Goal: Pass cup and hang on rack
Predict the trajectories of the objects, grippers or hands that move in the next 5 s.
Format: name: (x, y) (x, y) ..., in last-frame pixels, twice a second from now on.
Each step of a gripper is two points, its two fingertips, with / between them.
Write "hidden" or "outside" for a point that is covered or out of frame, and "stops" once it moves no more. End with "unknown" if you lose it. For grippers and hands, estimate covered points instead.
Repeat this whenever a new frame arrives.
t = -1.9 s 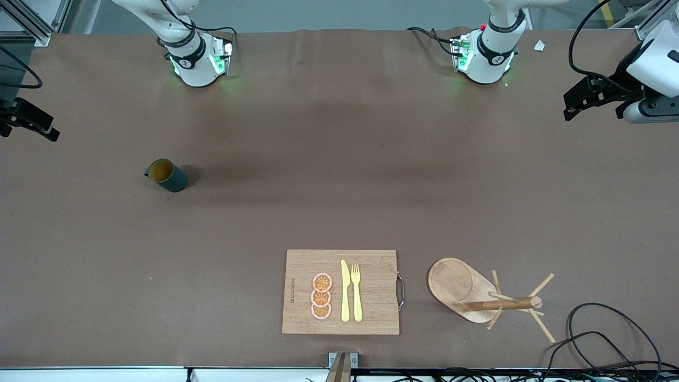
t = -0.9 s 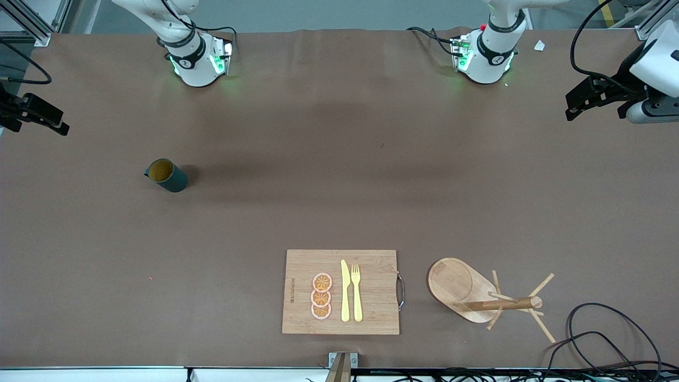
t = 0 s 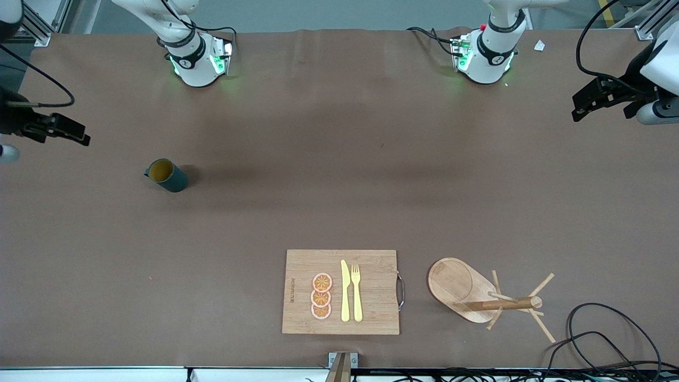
dark teal cup: (167, 175) (167, 175) (167, 175) (167, 175) (167, 175) (167, 175) (167, 175) (167, 175) (167, 175) (172, 173) (204, 166)
robot's right gripper: (48, 139)/(88, 142) (94, 164)/(130, 165) (120, 171)/(152, 173) (139, 175)/(169, 176) (149, 173)/(178, 173) (155, 173)/(183, 174) (159, 173)/(186, 174) (165, 175)/(186, 176) (175, 177)/(176, 177) (175, 177)/(177, 177) (212, 165)/(213, 165)

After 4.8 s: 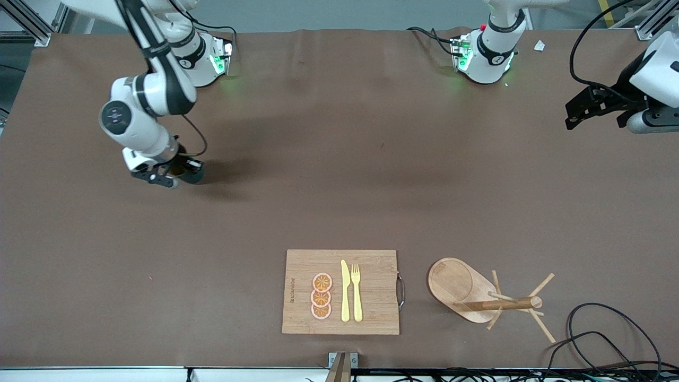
dark teal cup: (185, 169) (244, 161) (304, 153) (344, 151) (357, 155) stops
robot's left gripper: (569, 126)/(616, 124) (565, 129)/(612, 128) (564, 134)/(611, 133) (564, 137)/(611, 136) (565, 138)/(612, 136) (566, 138)/(613, 136) (563, 140)/(609, 138) (554, 142)/(600, 139) (526, 140)/(570, 135) (470, 131)/(512, 123) (398, 121)/(435, 110)
robot's right gripper: (194, 170)/(195, 170) (257, 154)/(258, 155) (322, 148)/(323, 149) (354, 155)/(355, 156) (363, 164)/(363, 165) (362, 166)/(363, 167) (364, 159)/(370, 172) (358, 135)/(374, 159) (311, 138)/(339, 156) (219, 148)/(255, 159) (147, 151)/(185, 157)

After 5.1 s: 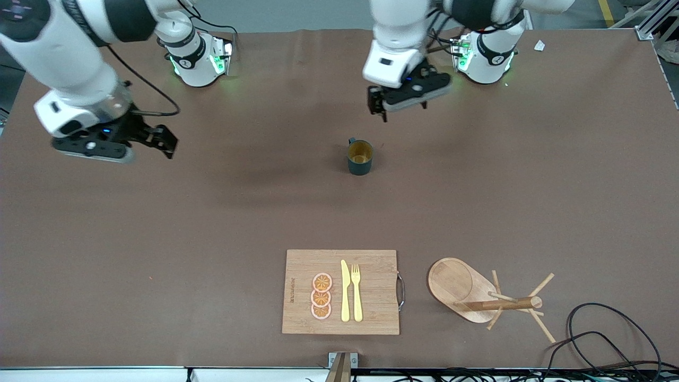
dark teal cup: (360, 157) (360, 157) (360, 157) (360, 157) (360, 157) (359, 159) (359, 161) (352, 163) (342, 169) (369, 186) (415, 210)
robot's left gripper: (385, 119)/(420, 106) (349, 124)/(378, 110) (356, 134)/(381, 119) (351, 138)/(376, 125) (341, 141)/(365, 130) (341, 148)/(359, 140) (344, 152)/(353, 147) (342, 154)/(348, 151) (325, 158)/(331, 155) (353, 176)/(358, 171) (410, 202)/(413, 195)
robot's right gripper: (130, 150)/(169, 155) (71, 145)/(111, 149) (40, 137)/(80, 139) (20, 133)/(62, 136) (15, 140)/(59, 143) (17, 140)/(61, 143) (18, 138)/(62, 141) (5, 144)/(50, 147) stops

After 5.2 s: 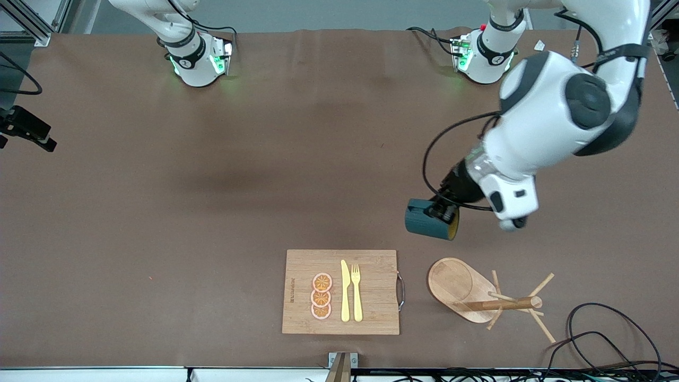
dark teal cup: (432, 219) (455, 250) (461, 275) (470, 285) (478, 290) (486, 293) (491, 295) stops
robot's left gripper: (427, 213)/(430, 205) (461, 247)/(461, 238) (470, 273)/(469, 264) (484, 282)/(482, 274) (489, 287)/(487, 279) (497, 290)/(495, 282) (504, 292)/(502, 284) (506, 293)/(503, 285) (511, 299)/(505, 282) (523, 292)/(515, 259) (502, 229)/(527, 209)

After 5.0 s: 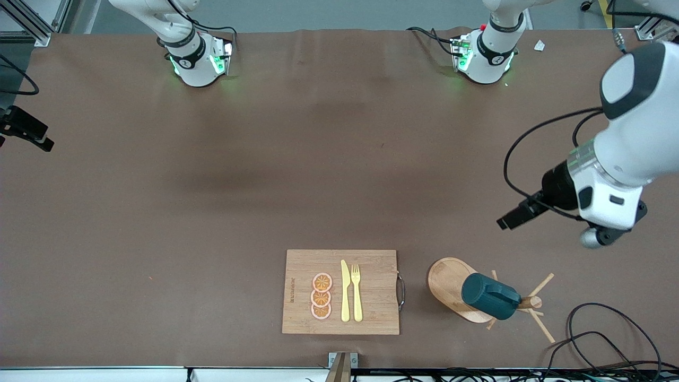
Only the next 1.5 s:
robot's left gripper: (502, 224)/(529, 205) (533, 166)/(579, 161) (553, 129)/(601, 128) (556, 121)/(603, 121)

